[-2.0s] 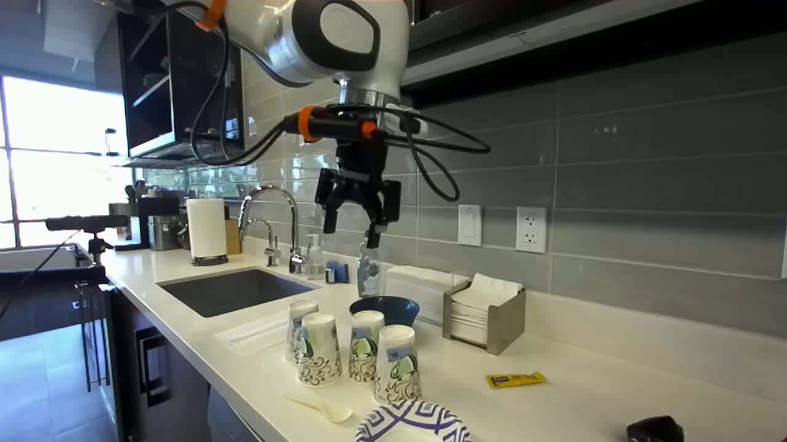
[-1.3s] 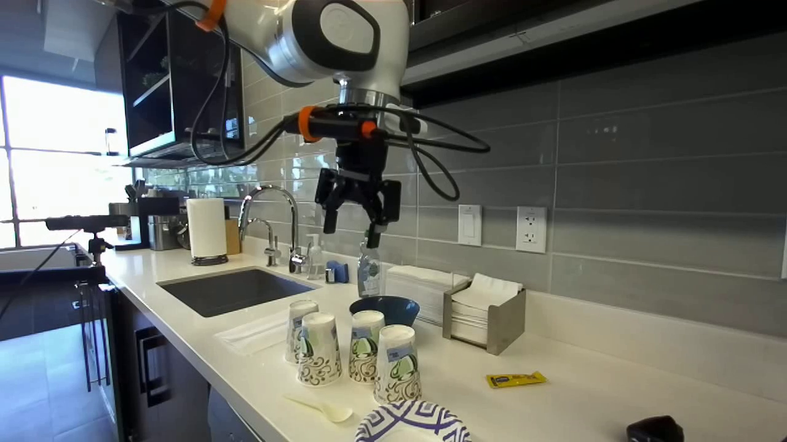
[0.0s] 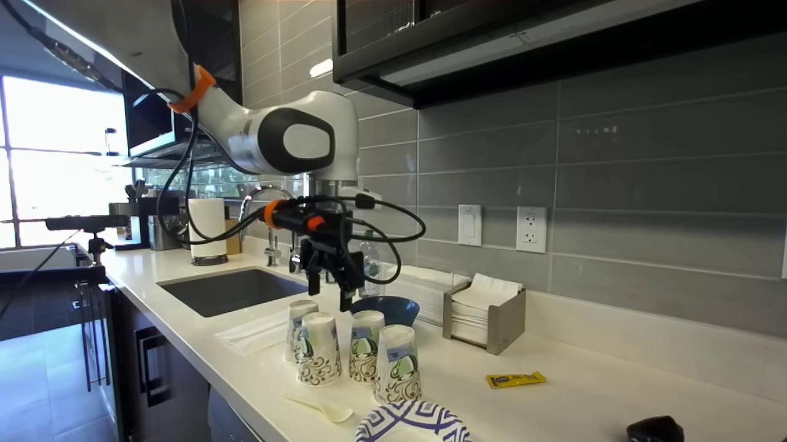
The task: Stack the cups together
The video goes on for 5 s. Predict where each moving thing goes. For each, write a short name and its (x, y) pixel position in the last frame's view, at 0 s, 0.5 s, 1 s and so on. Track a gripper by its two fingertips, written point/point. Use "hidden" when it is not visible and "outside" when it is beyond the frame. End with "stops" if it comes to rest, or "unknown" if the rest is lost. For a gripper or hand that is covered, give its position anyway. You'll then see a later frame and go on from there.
patterned paper cup: (318, 350) (318, 350) (318, 350) (320, 351) (323, 351) (326, 338) (341, 302) (356, 274) (369, 279) (381, 285) (385, 292)
gripper: (345, 309)/(316, 295) (346, 319)/(317, 303) (347, 334)/(318, 317) (342, 338)/(325, 328) (335, 330)/(333, 329) (332, 326)/(331, 326) (339, 282)/(338, 282) (365, 236)/(364, 236) (382, 242)/(381, 242) (392, 256)/(391, 256) (395, 263)/(394, 263)

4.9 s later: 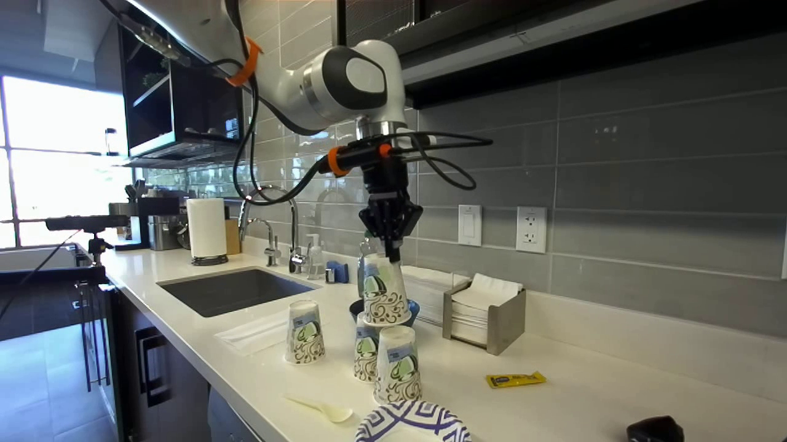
gripper: (395, 262)/(394, 261) (397, 263)/(396, 263) (405, 267)/(393, 266) (404, 248)/(374, 248) (358, 246)/(327, 241) (342, 282)/(313, 271) (339, 307)/(310, 293) (337, 313)/(307, 299) (329, 316)/(310, 307) (320, 314)/(318, 312) (319, 310)/(318, 309)

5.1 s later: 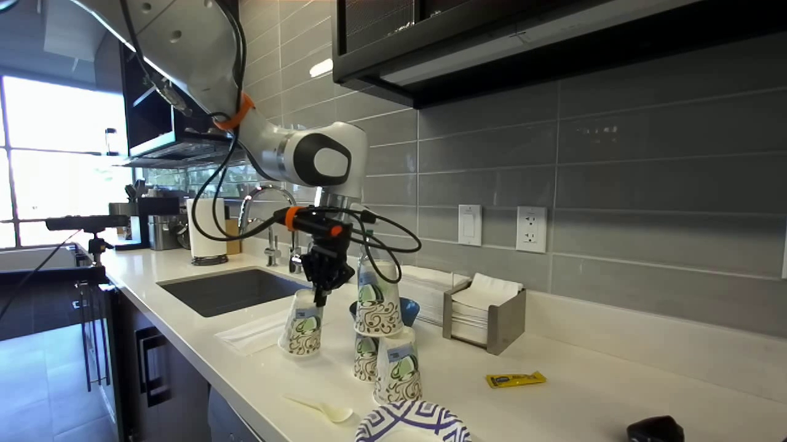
patterned paper cup: (303, 324) (315, 304) (326, 264) (330, 216) (350, 196) (368, 212) (375, 229) (377, 244) (378, 279) (379, 293) (379, 293)
gripper: (320, 306)/(319, 306) (328, 286)/(328, 286) (336, 240)/(336, 240) (333, 183)/(333, 183) (352, 160)/(351, 160) (374, 177)/(374, 178) (381, 197)/(381, 197) (384, 206)/(383, 206) (389, 211)/(384, 211) (397, 211)/(377, 213) (404, 244)/(374, 240)

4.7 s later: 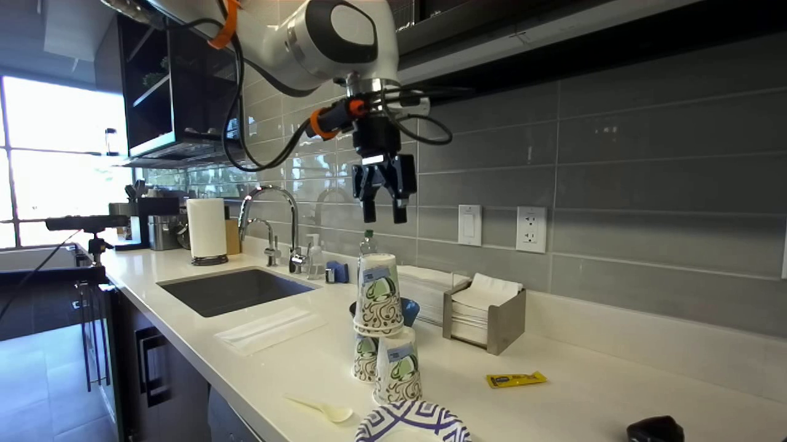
patterned paper cup: (379, 300) (379, 300) (379, 300) (379, 300) (379, 300) (379, 301) (378, 292) (372, 277) (375, 284) (373, 292) (370, 297)
patterned paper cup: (379, 293) (379, 293) (379, 293) (379, 293) (379, 295) (379, 297) (378, 287) (372, 272) (375, 279) (373, 287) (370, 292)
gripper: (400, 223)/(373, 223) (407, 251)/(376, 246) (406, 257)/(374, 251) (406, 263)/(377, 257) (397, 269)/(384, 266) (391, 267)/(390, 267) (390, 257)/(389, 257) (383, 243)/(382, 243) (388, 250)/(387, 250) (386, 258)/(386, 258) (384, 267)/(383, 267)

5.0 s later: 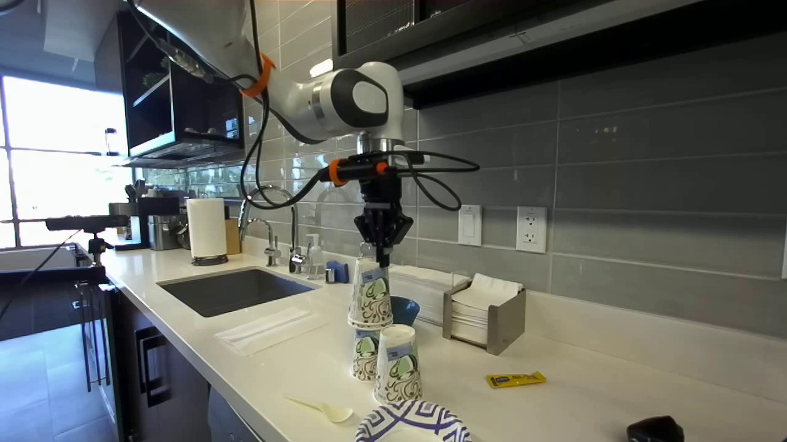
patterned paper cup: (370, 297) (370, 338) stops
patterned paper cup: (370, 292) (370, 334) stops
patterned paper cup: (397, 367) (397, 367) (397, 367) (397, 367) (397, 367) (397, 367) (397, 367) (396, 368) (399, 367) (415, 342) (423, 289)
gripper: (384, 267)/(383, 267) (395, 271)/(376, 268) (413, 292)/(380, 283) (419, 302)/(385, 292) (434, 326)/(400, 312) (435, 347)/(401, 329) (428, 354)/(400, 338) (416, 352)/(407, 346) (412, 348)/(411, 348) (430, 325)/(429, 325) (434, 255)/(433, 255)

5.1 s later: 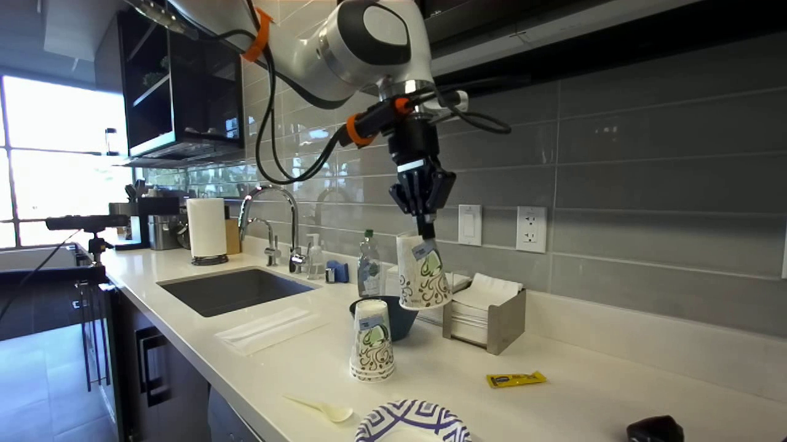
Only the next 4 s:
patterned paper cup: (422, 273) (406, 257) (405, 257) (392, 260) (381, 268) (377, 271) (374, 285) (373, 313) (373, 330)
gripper: (429, 240)/(428, 240) (413, 225)/(413, 225) (411, 225)/(410, 225) (397, 227)/(396, 227) (392, 240)/(391, 240) (387, 244)/(386, 244) (387, 250)/(386, 250) (392, 253)/(381, 253) (399, 246)/(369, 245)

